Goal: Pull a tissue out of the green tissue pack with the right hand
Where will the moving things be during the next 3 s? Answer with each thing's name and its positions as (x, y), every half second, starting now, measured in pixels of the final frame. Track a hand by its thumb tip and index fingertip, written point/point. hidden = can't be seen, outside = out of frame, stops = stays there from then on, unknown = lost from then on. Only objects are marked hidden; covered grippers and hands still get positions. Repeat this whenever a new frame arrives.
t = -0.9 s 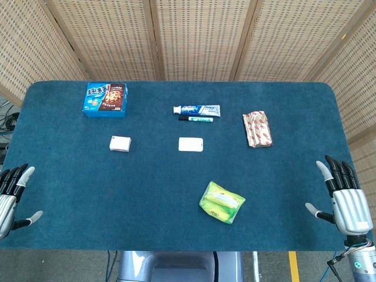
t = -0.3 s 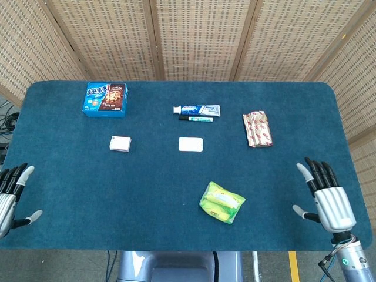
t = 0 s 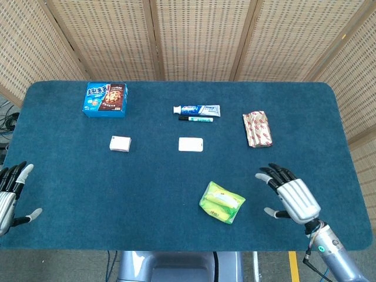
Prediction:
white tissue: (226, 200) (226, 200) (226, 200) (224, 196) (219, 181) (210, 150) (204, 132)
left robot hand: (41, 210)/(32, 165) (40, 207)/(31, 162) (40, 206)/(31, 162) (40, 207)/(32, 162) (39, 206)/(30, 162) (36, 203)/(25, 159) (35, 202)/(22, 157)
right robot hand: (265, 209)/(256, 175) (229, 206)/(220, 186) (219, 197)/(215, 190) (217, 190)/(216, 188) (214, 164)/(213, 161) (212, 135)/(211, 131) (210, 117)/(210, 113)

